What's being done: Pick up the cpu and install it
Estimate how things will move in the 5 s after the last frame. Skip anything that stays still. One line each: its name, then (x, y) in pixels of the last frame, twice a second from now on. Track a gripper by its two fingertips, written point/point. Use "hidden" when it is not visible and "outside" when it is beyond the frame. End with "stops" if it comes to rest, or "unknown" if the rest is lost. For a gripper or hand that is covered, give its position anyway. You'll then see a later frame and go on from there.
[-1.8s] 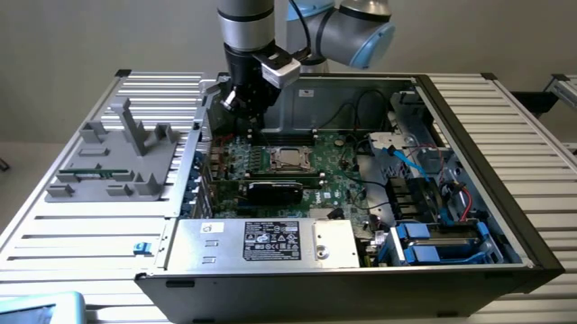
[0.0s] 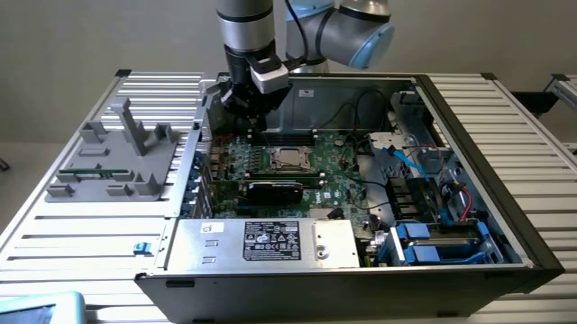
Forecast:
gripper: (261, 128)/(262, 128) (260, 129)/(261, 129) (255, 129)/(256, 129) (253, 129)/(254, 129) (253, 129)/(254, 129) (251, 130)/(252, 130) stops

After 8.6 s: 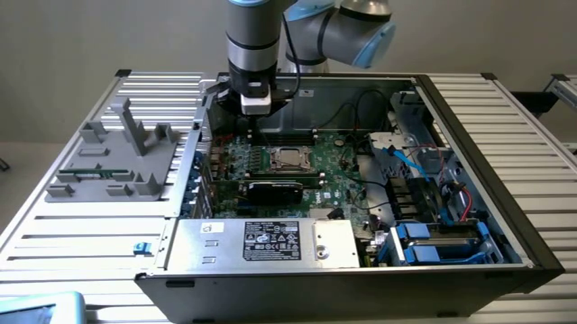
thin metal CPU socket lever: (265, 138) (267, 137) (269, 137) (271, 136) (274, 136) (279, 137) stops
gripper: (252, 126)/(253, 126) (256, 125)/(257, 125) (260, 125)/(261, 125) (264, 124)/(264, 124) (267, 124)/(268, 124) (269, 124)/(270, 124) (269, 124)/(270, 124) (271, 124)/(272, 124) (272, 126)/(273, 126) (270, 129)/(271, 129) (270, 132)/(271, 132)

